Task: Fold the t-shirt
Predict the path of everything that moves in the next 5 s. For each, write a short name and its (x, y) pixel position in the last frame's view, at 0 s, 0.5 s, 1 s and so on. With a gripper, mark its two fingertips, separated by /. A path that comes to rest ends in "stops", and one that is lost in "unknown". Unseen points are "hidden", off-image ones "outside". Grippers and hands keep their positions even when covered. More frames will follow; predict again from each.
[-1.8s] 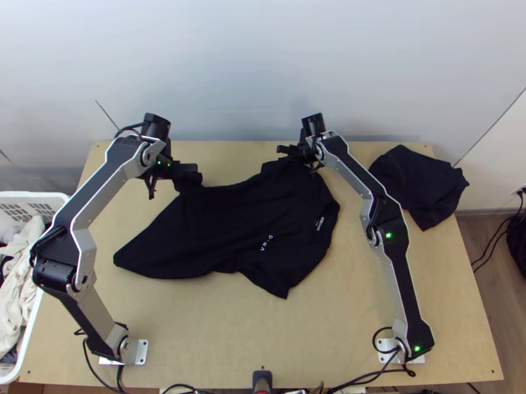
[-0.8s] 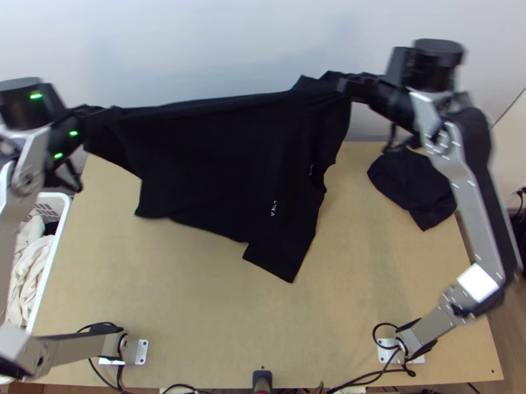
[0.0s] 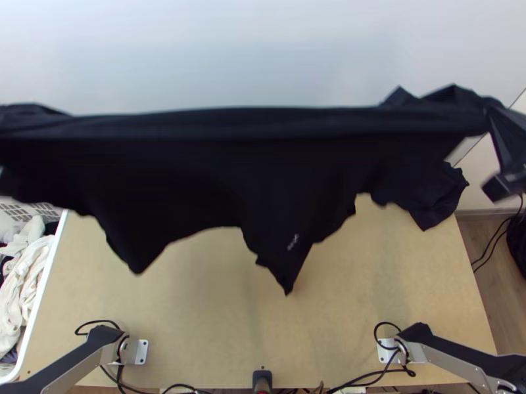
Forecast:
black t-shirt with white logo: (237, 171) (242, 236) (241, 231) (239, 226) (237, 222) (238, 225) (238, 229) (239, 236) stops
robot's left gripper: outside outside (102, 192)/(102, 192) (139, 165)/(139, 165) (146, 143)/(146, 143) (151, 155)/(151, 155) (154, 167)/(154, 167) (158, 199)/(158, 199) (147, 196)/(164, 190) (151, 189)/(168, 183) (150, 197)/(167, 192)
robot's right gripper: (495, 95)/(496, 95) (507, 159)/(509, 159) (396, 176)/(396, 175) (336, 144)/(337, 144) (324, 127)/(324, 127) (317, 130)/(318, 130) (313, 138)/(314, 138) (319, 165)/(319, 165) (316, 175)/(317, 175) (318, 174)/(319, 174) (321, 169)/(322, 170)

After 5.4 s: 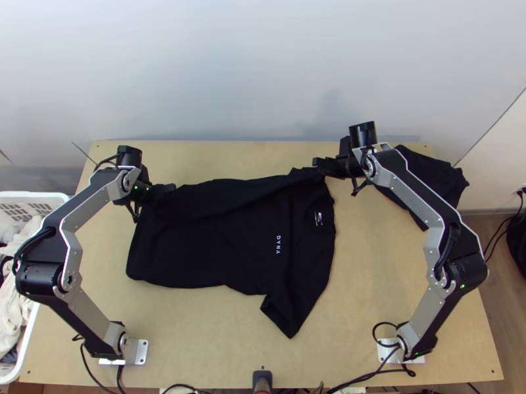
black t-shirt with white logo: (239, 239) (239, 239) (239, 239) (239, 239) (239, 238) (245, 213) (240, 190) (241, 178) (242, 202) (242, 234) (244, 260)
robot's left gripper: (159, 200)/(161, 199) (156, 195)/(156, 195) (156, 195)/(156, 195) (153, 192)/(153, 192) (152, 180)/(152, 180) (144, 138)/(144, 138) (136, 111)/(136, 111) (124, 114)/(124, 114) (66, 109)/(66, 109) outside outside
robot's right gripper: (321, 168)/(321, 168) (323, 172)/(339, 178) (290, 167)/(310, 171) (283, 181)/(303, 183) (293, 181)/(293, 181) (319, 117)/(319, 117) (316, 101)/(316, 101) (327, 87)/(327, 87) (370, 68)/(370, 68) (449, 125)/(449, 125) (516, 191)/(516, 191)

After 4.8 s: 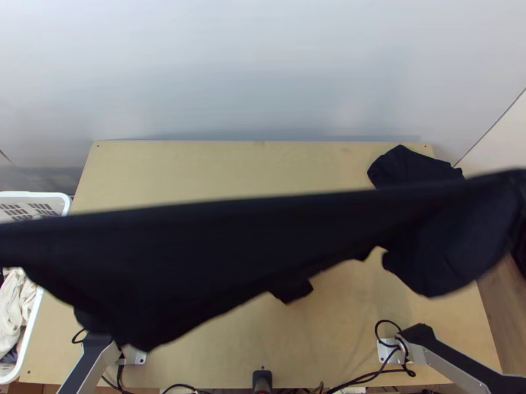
black t-shirt with white logo: (242, 254) (247, 269) (242, 242) (244, 217) (245, 191) (248, 200) (251, 209) (253, 214) stops
robot's left gripper: outside (28, 207)/(28, 207) (104, 183)/(104, 183) (129, 157)/(129, 157) (133, 133)/(133, 133) (144, 142)/(144, 142) (148, 163)/(148, 163) (146, 185)/(156, 180) (137, 215)/(157, 207) (150, 239)/(172, 235) (163, 234)/(181, 230)
robot's right gripper: (513, 165)/(513, 165) (468, 196)/(468, 196) (355, 158)/(355, 158) (332, 129)/(332, 129) (337, 113)/(337, 113) (330, 130)/(330, 130) (332, 155)/(332, 155) (317, 177)/(331, 181) (326, 155)/(349, 166) (329, 163)/(353, 174) (326, 185)/(351, 193)

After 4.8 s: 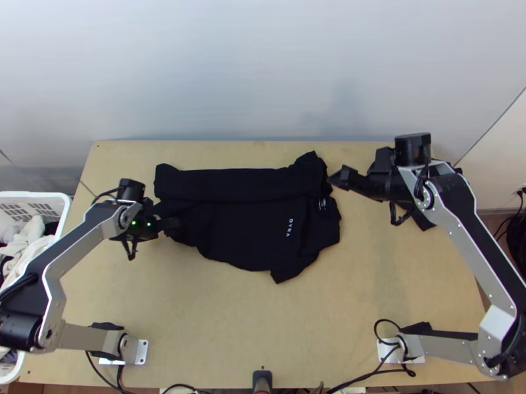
black t-shirt with white logo: (253, 214) (257, 213) (263, 212) (264, 212) (264, 212) (264, 212) (264, 212) (263, 212) (257, 213) (250, 214) (247, 217)
robot's left gripper: (156, 237)/(178, 233) (181, 218)/(182, 218) (203, 189)/(217, 187) (189, 179)/(215, 177) (174, 196)/(200, 194) (183, 200)/(205, 198) (187, 194)/(204, 192) (197, 195)/(197, 195) (168, 204)/(168, 204) (145, 232)/(145, 232) (136, 244)/(136, 244)
robot's right gripper: (326, 176)/(351, 185) (328, 193)/(353, 200) (329, 196)/(354, 204) (328, 200)/(353, 208) (325, 200)/(350, 208) (324, 200)/(349, 208) (324, 202)/(349, 209) (323, 203)/(348, 210) (310, 229)/(336, 231) (298, 260)/(323, 256) (298, 258)/(304, 257)

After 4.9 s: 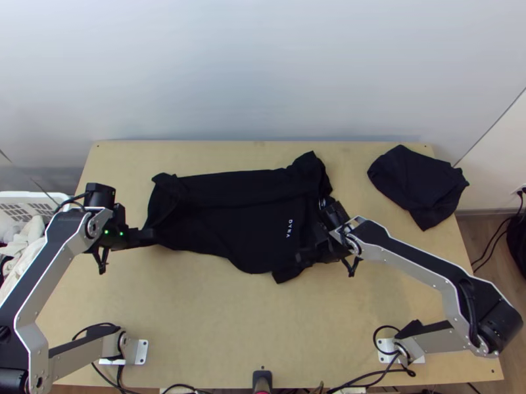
black t-shirt with white logo: (247, 216) (246, 223) (245, 231) (246, 219) (244, 207) (245, 205) (247, 205) (247, 205) (249, 204) (250, 204) (254, 198)
robot's left gripper: (138, 243)/(138, 243) (128, 248)/(128, 248) (124, 255)/(124, 255) (136, 234)/(136, 234) (133, 198)/(133, 198) (144, 189)/(148, 186) (138, 199)/(160, 190) (136, 216)/(159, 211) (149, 218)/(169, 216) (168, 206)/(168, 206) (175, 180)/(176, 180)
robot's right gripper: (295, 262)/(310, 259) (311, 249)/(312, 249) (324, 267)/(324, 266) (318, 219)/(318, 219) (311, 183)/(311, 184) (305, 174)/(313, 178) (305, 153)/(324, 166) (291, 159)/(312, 170) (276, 172)/(297, 180) (261, 188)/(283, 193) (253, 209)/(275, 212)

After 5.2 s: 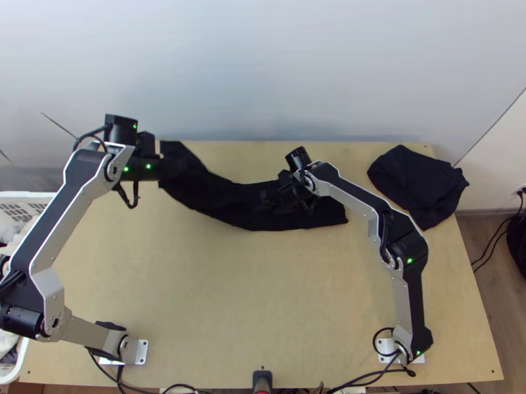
black t-shirt with white logo: (256, 195) (266, 189) (278, 192) (290, 195) (293, 196) (296, 198) stops
robot's left gripper: (181, 170)/(182, 170) (214, 160)/(215, 160) (265, 169)/(265, 169) (297, 174)/(298, 175) (314, 172)/(314, 172) (324, 184)/(325, 184) (312, 179)/(338, 187) (250, 164)/(280, 168) (197, 172)/(226, 171) (171, 184)/(200, 181) (156, 187)/(185, 182)
robot's right gripper: (254, 213)/(275, 216) (274, 174)/(294, 183) (314, 151)/(332, 165) (332, 154)/(349, 169) (337, 160)/(354, 175) (342, 162)/(359, 178) (340, 163)/(357, 179) (304, 163)/(324, 175) (289, 179)/(314, 179) (287, 206)/(312, 204) (290, 185)/(317, 178)

